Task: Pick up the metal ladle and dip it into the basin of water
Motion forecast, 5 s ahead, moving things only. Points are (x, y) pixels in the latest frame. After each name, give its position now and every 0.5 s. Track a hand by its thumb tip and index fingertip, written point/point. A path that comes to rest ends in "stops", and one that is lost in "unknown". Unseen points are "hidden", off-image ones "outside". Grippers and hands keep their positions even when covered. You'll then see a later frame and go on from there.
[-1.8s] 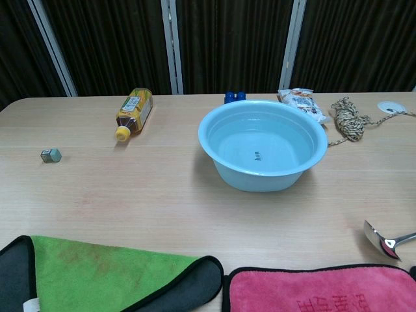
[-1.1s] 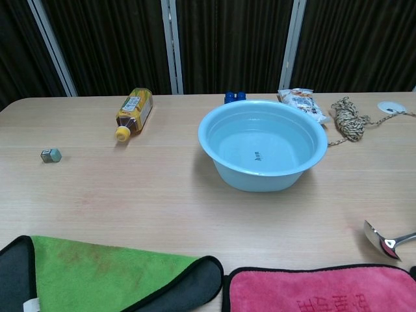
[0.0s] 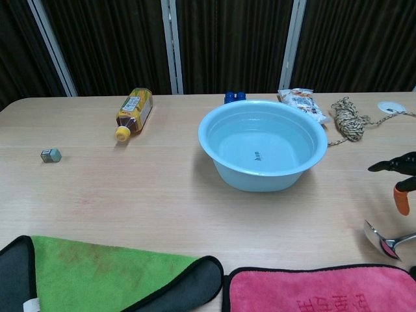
metal ladle: (394, 241) (394, 241) (394, 241) (394, 241) (394, 241) (394, 241) (399, 247) (406, 251) (411, 245) hidden hidden
black robot hand with orange fingertips: (405, 213)/(369, 169) (411, 208)/(379, 167) (415, 205)/(387, 167) (415, 207)/(391, 172) (415, 211)/(392, 179) (415, 214)/(389, 184) (415, 214)/(390, 182) (415, 211)/(396, 178) (415, 208)/(408, 175) outside outside

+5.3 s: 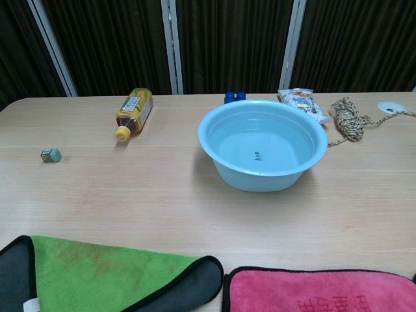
metal ladle: hidden hidden hidden hidden hidden (403, 153) (385, 146) (349, 127) (326, 116) (310, 126) (297, 136)
black robot hand with orange fingertips: outside outside outside outside outside outside outside (398, 93)/(383, 106) (367, 97)/(345, 107) (339, 114)/(324, 122) (325, 127)/(312, 133)

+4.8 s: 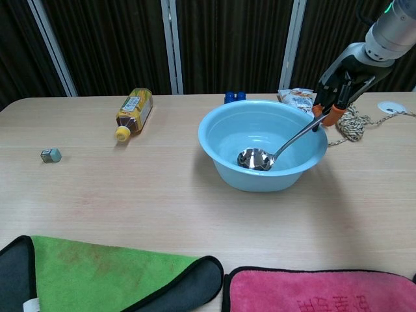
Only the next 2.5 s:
metal ladle: (299, 133) (294, 139) (291, 144) (292, 144) stops
black robot hand with orange fingertips: (327, 124)/(315, 131) (322, 131)/(309, 136) (318, 136)/(305, 140) stops

